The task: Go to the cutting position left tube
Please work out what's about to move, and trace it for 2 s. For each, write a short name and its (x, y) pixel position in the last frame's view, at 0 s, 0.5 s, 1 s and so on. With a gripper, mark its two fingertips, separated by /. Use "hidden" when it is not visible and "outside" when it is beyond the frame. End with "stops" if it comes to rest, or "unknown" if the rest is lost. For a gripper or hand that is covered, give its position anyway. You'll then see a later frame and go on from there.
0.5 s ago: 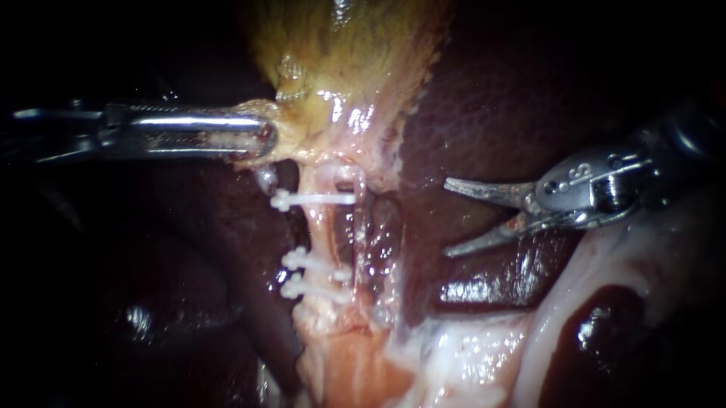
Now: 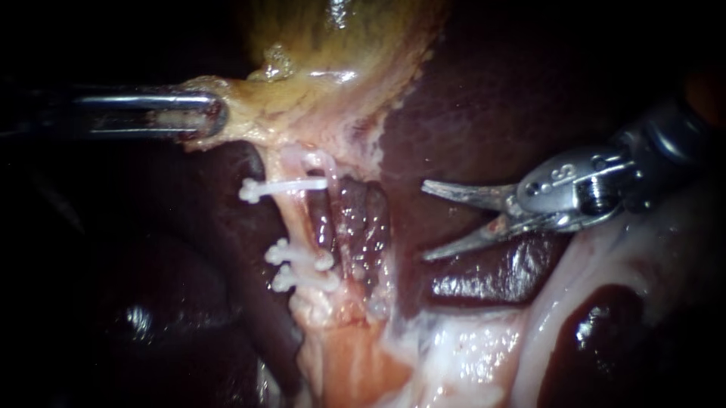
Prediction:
right gripper: (424, 185)/(424, 257) (349, 200)/(346, 266) (294, 203)/(285, 261) (253, 206)/(244, 259) (220, 215)/(222, 272)

